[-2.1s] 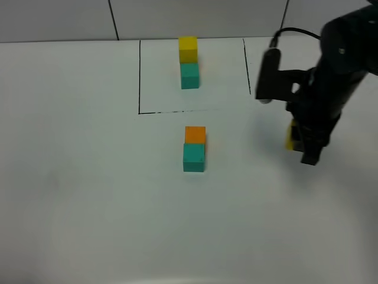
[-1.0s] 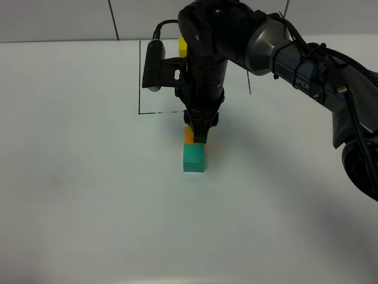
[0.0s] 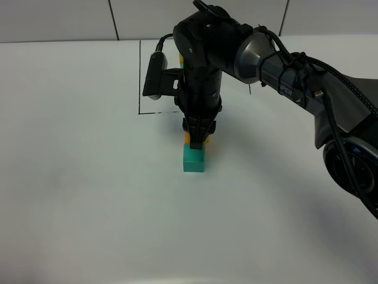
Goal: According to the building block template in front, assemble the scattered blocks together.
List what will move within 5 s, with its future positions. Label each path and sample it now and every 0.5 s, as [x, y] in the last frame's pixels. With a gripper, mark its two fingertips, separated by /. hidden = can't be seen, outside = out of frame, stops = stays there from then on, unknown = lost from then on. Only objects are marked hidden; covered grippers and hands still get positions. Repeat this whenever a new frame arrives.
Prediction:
black robot gripper: [196, 147]/[198, 128] [196, 150]/[199, 130] [193, 146]/[196, 127] [192, 147]/[195, 128] [192, 149]/[195, 130] [192, 149]/[195, 130] [192, 146]/[195, 126] [191, 142]/[195, 120] [197, 140]/[201, 118] [241, 152]/[233, 134] [285, 165]/[267, 151]

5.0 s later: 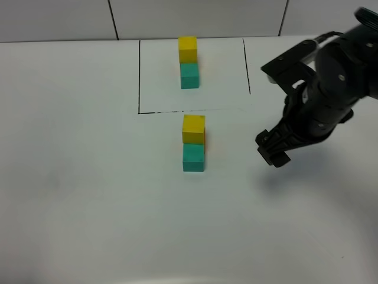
black robot gripper: [282, 163]/[263, 149] [316, 167]/[302, 158] [333, 121]/[321, 113] [349, 76]/[339, 68] outside outside outside outside outside outside outside

